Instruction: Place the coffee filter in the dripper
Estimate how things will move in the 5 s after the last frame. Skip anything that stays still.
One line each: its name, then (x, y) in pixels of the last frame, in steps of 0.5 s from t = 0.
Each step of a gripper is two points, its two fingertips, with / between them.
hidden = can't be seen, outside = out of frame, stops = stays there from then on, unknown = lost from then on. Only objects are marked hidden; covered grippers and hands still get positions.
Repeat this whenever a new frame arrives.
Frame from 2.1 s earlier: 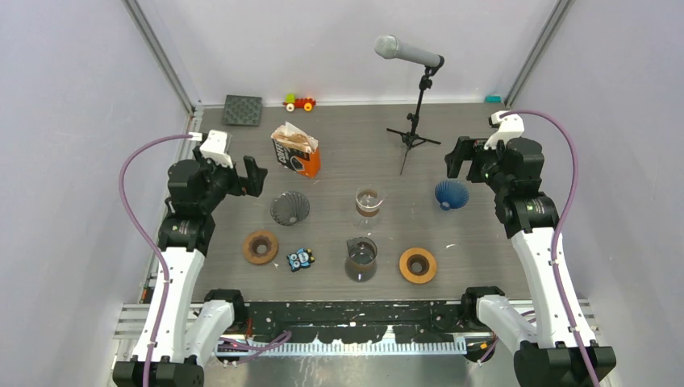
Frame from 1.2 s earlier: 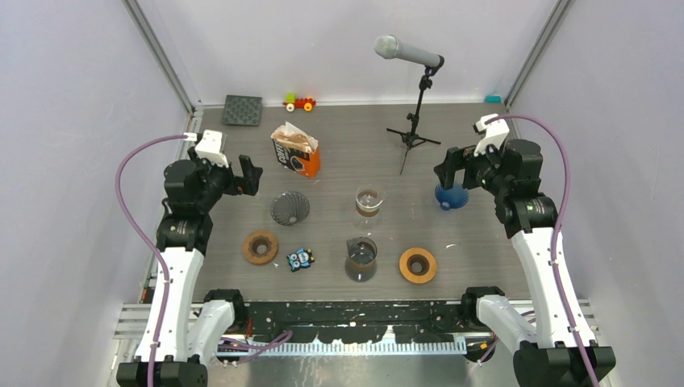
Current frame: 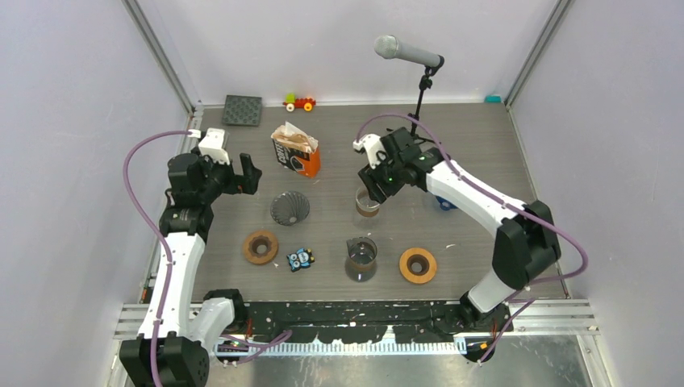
clear glass carafe with brown collar: (368, 205) (360, 198) (359, 178) stops
dark glass coffee server: (361, 259) (361, 259) (361, 259) (361, 259) (361, 259) (361, 259) (362, 241) (362, 226) stops
robot's right gripper: (372, 197)/(384, 186) (368, 186)/(369, 185) (366, 167)/(375, 159) (384, 171)/(400, 154) (376, 243)/(379, 223) (366, 270)/(362, 251) (364, 257)/(363, 254) (367, 235)/(366, 224) (394, 227)/(400, 205) (418, 254)/(426, 237) (419, 260)/(424, 247)

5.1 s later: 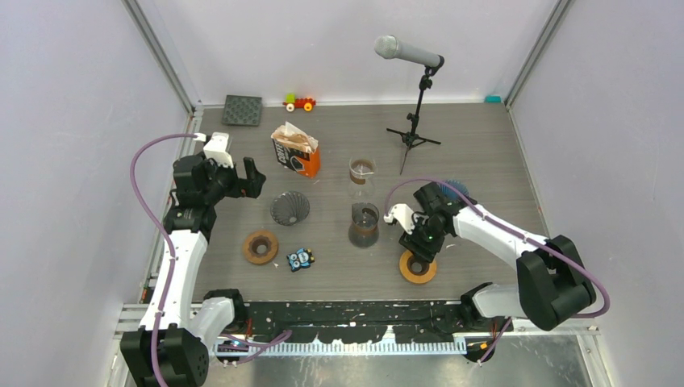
light orange wooden ring: (418, 265) (401, 245) (385, 225) (369, 206) (368, 209) stops
grey ribbed glass dripper: (290, 207) (290, 207) (290, 207) (290, 207) (290, 207) (290, 207) (290, 207) (290, 207) (291, 205) (304, 196) (324, 185)
robot's left gripper: (234, 172)/(264, 176) (233, 171)/(264, 175) (231, 156)/(262, 162) (240, 158)/(269, 165) (245, 165)/(273, 171) (246, 167)/(273, 173) (253, 177)/(278, 184) (272, 195)/(287, 200) (276, 206)/(279, 207) (286, 190)/(287, 190) (339, 174)/(340, 174)
robot's right gripper: (419, 260)/(424, 248) (422, 250)/(425, 242) (390, 189)/(393, 179) (370, 198)/(373, 190) (368, 205)/(370, 196) (366, 207)/(369, 196) (369, 203)/(375, 183) (373, 204)/(380, 183) (374, 208)/(381, 188) (376, 199)/(384, 176) (370, 214)/(370, 193)

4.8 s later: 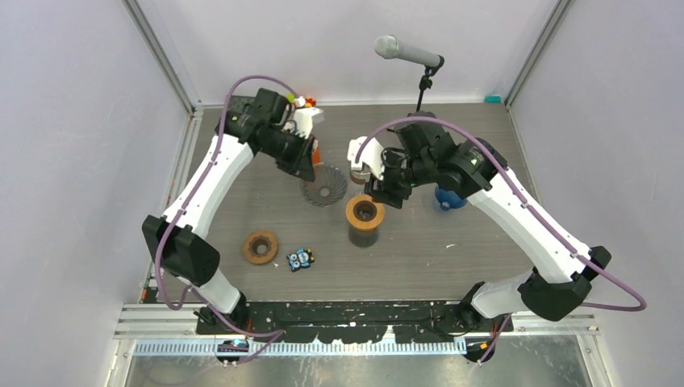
robot's left gripper: (313, 177)/(314, 178) (351, 187)/(352, 187) (355, 187)/(356, 188) (357, 194)/(358, 195) (359, 194)/(360, 195) (361, 197)/(362, 197) (362, 197)/(363, 197) (363, 197)/(364, 197) (363, 198)/(364, 198) (362, 196)/(364, 198) (358, 189)/(365, 196)
robot's right gripper: (373, 200)/(376, 179) (374, 217)/(372, 195) (377, 223)/(375, 203) (376, 220)/(375, 209) (377, 219)/(376, 212) (377, 221)/(377, 215) (377, 222)/(376, 216) (376, 223)/(376, 217) (376, 224)/(375, 219) (378, 224)/(378, 211) (381, 220)/(381, 201)

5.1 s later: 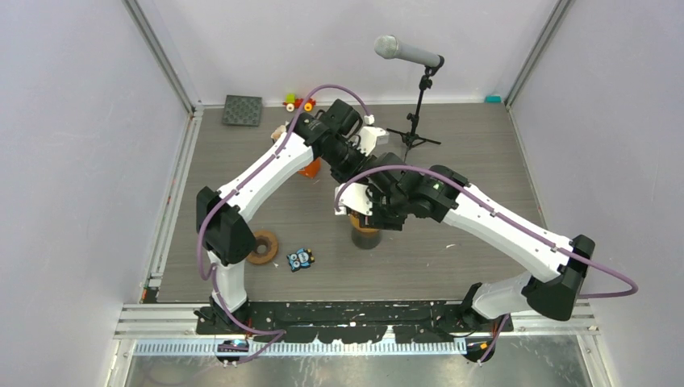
white paper coffee filter: (297, 138) (297, 138) (297, 138) (297, 138) (297, 138) (297, 138) (297, 138) (297, 138) (296, 134) (285, 144) (283, 182)
robot's left gripper: (357, 190)/(366, 197) (351, 186)/(362, 197) (283, 141)/(306, 145) (277, 131)/(297, 124) (284, 124)/(299, 116) (290, 126)/(300, 120) (296, 127)/(298, 125) (296, 123)/(297, 123) (291, 114)/(291, 114) (280, 114)/(280, 114) (266, 153)/(278, 153)
robot's right gripper: (382, 221)/(383, 203) (389, 216)/(392, 198) (402, 204)/(409, 188) stops

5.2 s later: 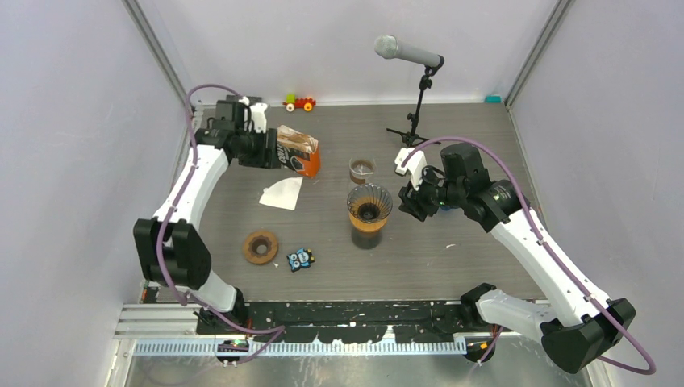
robot's left gripper: (263, 163)/(279, 165) (263, 190)/(280, 193) (259, 189)/(272, 191) (261, 188)/(272, 189) (259, 188)/(268, 189) (259, 190)/(268, 191) (263, 191)/(270, 191) (267, 191)/(269, 191) (269, 192)/(270, 192) (266, 184)/(268, 184) (265, 198)/(276, 199)

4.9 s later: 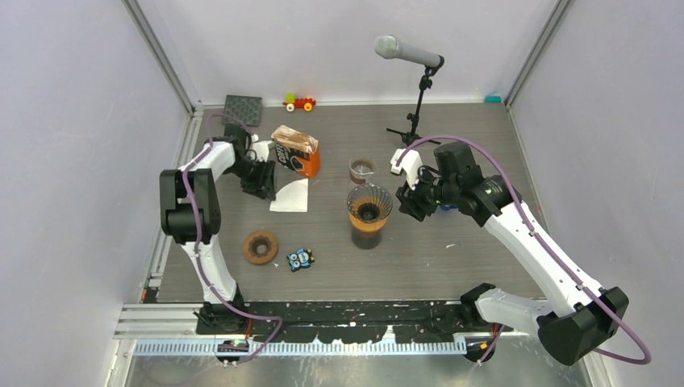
white paper coffee filter: (291, 197) (291, 197) (292, 197) (294, 197) (291, 197) (291, 198) (293, 200) (301, 198) (307, 204) stops
robot's left gripper: (266, 197)/(275, 197) (268, 196)/(277, 196) (275, 196)/(278, 196) (277, 196)/(277, 196) (276, 191)/(276, 191) (281, 192)/(281, 192) (284, 194)/(285, 195) (293, 188)/(294, 189) (305, 189)/(306, 190) stops
robot's right gripper: (401, 209)/(408, 195) (400, 209)/(408, 195) (400, 209)/(408, 195) (401, 209)/(408, 195) (401, 209)/(408, 195) (401, 209)/(408, 195) (395, 195)/(403, 181) (368, 181)/(377, 161) (351, 193)/(356, 168) (333, 211)/(335, 188) (334, 210)/(333, 187)

